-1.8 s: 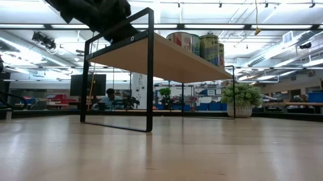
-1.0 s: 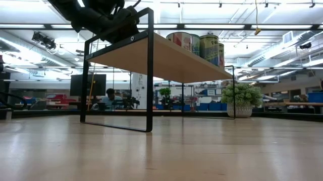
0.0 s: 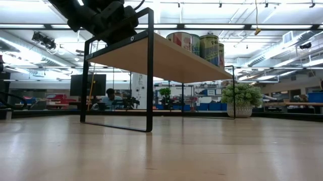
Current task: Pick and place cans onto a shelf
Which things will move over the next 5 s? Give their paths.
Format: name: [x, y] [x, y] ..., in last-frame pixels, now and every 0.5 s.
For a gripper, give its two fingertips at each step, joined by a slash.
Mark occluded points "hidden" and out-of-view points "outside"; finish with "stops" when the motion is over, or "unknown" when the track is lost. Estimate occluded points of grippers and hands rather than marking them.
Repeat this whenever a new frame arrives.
robot's left gripper: [147, 65]/[146, 52] [147, 67]/[147, 54] [151, 60]/[151, 46] [147, 51]/[147, 36] [131, 61]/[135, 54] [136, 65]/[137, 58] [141, 60]/[142, 51] [145, 54]/[149, 44] [150, 43]/[155, 34] [145, 43]/[149, 33] [123, 36]/[125, 26]
robot's right gripper: outside outside outside outside outside outside outside outside/[205, 1] [197, 9]/[197, 22] [189, 18]/[183, 28] [193, 24]/[179, 28]

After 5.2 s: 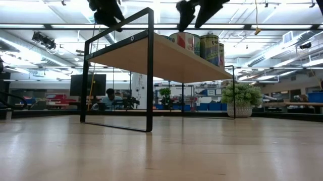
green mixed vegetables can: [190, 49] [191, 49] [191, 49] [191, 46] [187, 36] [180, 24] [174, 15] [169, 9] [166, 8] [175, 20] [183, 26]
short red and white can: [182, 45] [182, 45] [182, 45] [181, 43] [181, 43] [181, 43] [181, 43] [181, 43] [183, 43] [191, 47] [199, 51]
robot's left gripper: [122, 33]/[124, 23] [122, 35]/[124, 25] [122, 35]/[124, 26] [122, 35]/[124, 26] [122, 35]/[123, 24] [123, 33]/[122, 19] [142, 24]/outside [131, 28]/[123, 4] [128, 22]/[122, 0] stops
robot's right gripper: [195, 28]/[180, 32] [195, 43]/[178, 45] [195, 44]/[180, 47] [194, 42]/[180, 45] [193, 37]/[180, 38] [184, 14]/[174, 17] [181, 8]/[175, 12] outside outside/[164, 6] [177, 8]/[170, 17] [185, 19]/[178, 24]

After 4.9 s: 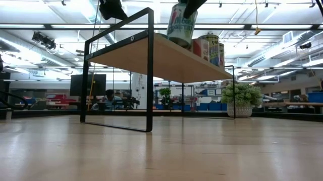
green mixed vegetables can: [182, 26] [185, 29] [186, 35] [184, 37] [181, 38] stops
short red and white can: [198, 51] [204, 52] [204, 52] [204, 52] [204, 52] [204, 52] [204, 52] [204, 52] [203, 52] [198, 52] [197, 52]
robot's left gripper: [127, 23]/[120, 1] [127, 23]/[120, 1] [128, 23]/[122, 0] [128, 23]/[122, 0] [129, 28]/[125, 11] [136, 43]/[135, 31] [149, 58]/[146, 45] [152, 62]/[149, 51] [156, 62]/[154, 52] [160, 58]/[157, 48] [162, 56]/[159, 45]
robot's right gripper: [184, 17]/[177, 23] [188, 22]/[180, 25] [189, 27]/[178, 31] [187, 31]/[176, 36] [183, 18]/[173, 25] [221, 1]/[206, 16] [242, 18]/[228, 33] [232, 39]/[221, 48] [226, 54]/[215, 55] [218, 51]/[208, 52] [219, 40]/[210, 45]

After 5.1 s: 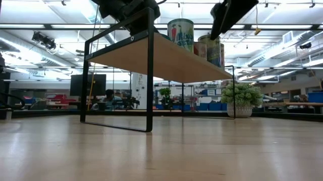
robot's left gripper: [163, 55]/[161, 44] [158, 50]/[155, 39] [143, 31]/[129, 17] [133, 26]/[116, 9] [144, 39]/[130, 23] [153, 33]/[141, 18] [157, 24]/[146, 6] [149, 12]/outside [131, 12]/outside [124, 15]/[120, 4] [112, 17]/[110, 6]
robot's right gripper: [220, 35]/[211, 41] [218, 17]/[212, 31] [211, 14]/[207, 26] [183, 15]/[184, 30] [170, 12]/[177, 28] [174, 19]/[181, 31] [174, 3]/[181, 19] outside/[194, 5] outside/[217, 8] outside/[226, 14] outside/[236, 13]

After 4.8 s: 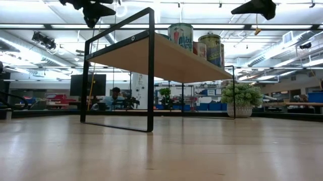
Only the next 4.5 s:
robot's left gripper: [116, 16]/[114, 6] [105, 20]/[104, 10] [89, 22]/[88, 11] [80, 22]/[79, 11] [88, 39]/[88, 28] [89, 50]/[89, 43] [89, 55]/[88, 52] stops
robot's right gripper: outside/[231, 13] outside/[240, 15] outside/[245, 22] [254, 1]/[251, 28] [256, 19]/[253, 44] [251, 28]/[250, 49] [248, 50]/[251, 58] stops

